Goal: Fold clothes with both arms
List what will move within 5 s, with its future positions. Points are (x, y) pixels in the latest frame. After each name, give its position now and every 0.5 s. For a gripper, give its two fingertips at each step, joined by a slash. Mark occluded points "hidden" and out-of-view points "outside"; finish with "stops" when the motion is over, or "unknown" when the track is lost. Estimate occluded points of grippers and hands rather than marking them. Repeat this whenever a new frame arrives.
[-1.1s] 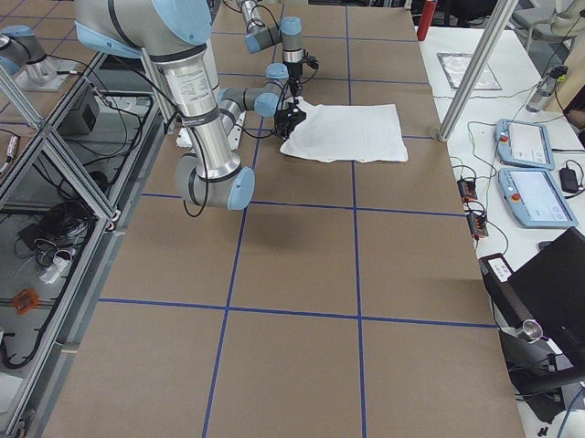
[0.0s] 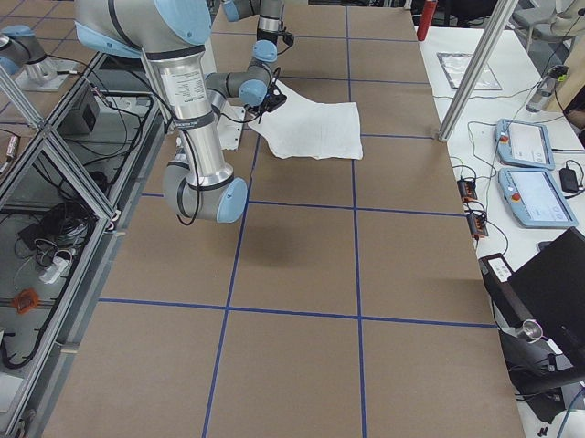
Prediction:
white cloth: (310, 127) (313, 129) (318, 130) (322, 130) (325, 130) (328, 130) (329, 129) (331, 129) (334, 128) stops
robot's left gripper: (264, 81)/(264, 81) (268, 80)/(268, 80) (295, 78)/(296, 79) (317, 83)/(317, 83) (331, 85)/(331, 86) (341, 89)/(341, 89) (348, 92)/(349, 92) (348, 92)/(350, 93) (351, 83)/(360, 87) (356, 64)/(363, 70) (365, 24)/(366, 33)
robot's right gripper: (257, 116)/(257, 116) (273, 119)/(272, 120) (299, 121)/(299, 122) (315, 120)/(314, 121) (331, 120)/(331, 121) (341, 123)/(341, 124) (342, 123)/(342, 124) (344, 121)/(342, 128) (347, 113)/(341, 129) (361, 128)/(359, 144) (379, 180)/(388, 197)

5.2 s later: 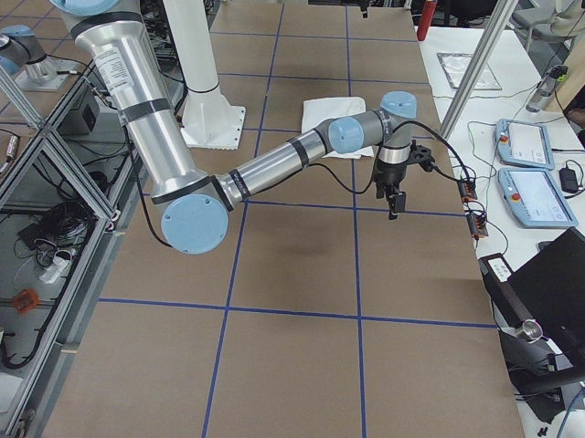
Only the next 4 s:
robot's left gripper: (366, 7)/(364, 16) outside/(361, 3) outside/(350, 5) outside outside stops
robot's right gripper: (379, 201)/(392, 220) (363, 222)/(376, 245) (363, 232)/(369, 257) (356, 247)/(356, 277) (334, 270)/(333, 303) (323, 283)/(320, 317) (316, 294)/(314, 328) stops

